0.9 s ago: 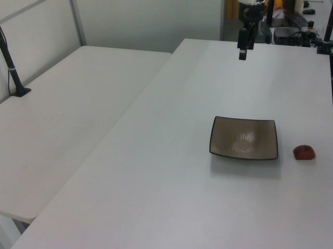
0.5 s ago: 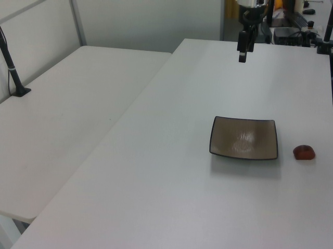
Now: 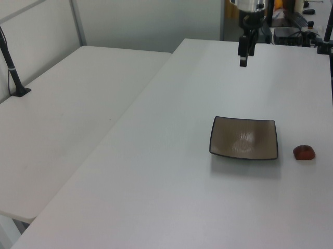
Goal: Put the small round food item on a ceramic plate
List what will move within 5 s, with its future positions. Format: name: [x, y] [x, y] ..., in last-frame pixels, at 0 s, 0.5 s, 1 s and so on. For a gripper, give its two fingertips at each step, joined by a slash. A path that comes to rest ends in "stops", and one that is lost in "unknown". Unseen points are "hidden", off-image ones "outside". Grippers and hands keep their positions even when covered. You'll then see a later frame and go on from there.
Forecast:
small round reddish-brown food item: [304, 153] [304, 153] [304, 153] [304, 153] [304, 153] [304, 153] [305, 156] [301, 150] [290, 137] [267, 126] [245, 133]
gripper: [251, 58]/[244, 68] [261, 87]/[258, 99] [281, 100]/[284, 115] [298, 114]/[305, 131] [301, 128]/[309, 145] [301, 141]/[309, 158] [302, 153]/[306, 162] [299, 151]/[301, 154] [287, 134]/[289, 139] [264, 122]/[264, 127] [246, 123]/[244, 130]

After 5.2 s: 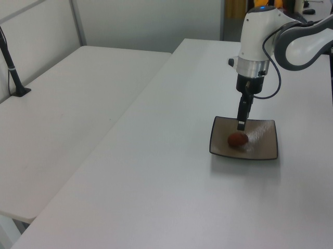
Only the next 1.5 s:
gripper: [245, 119]/[241, 130] [247, 110]/[243, 122] [255, 72]/[248, 84] [255, 44]/[245, 54]

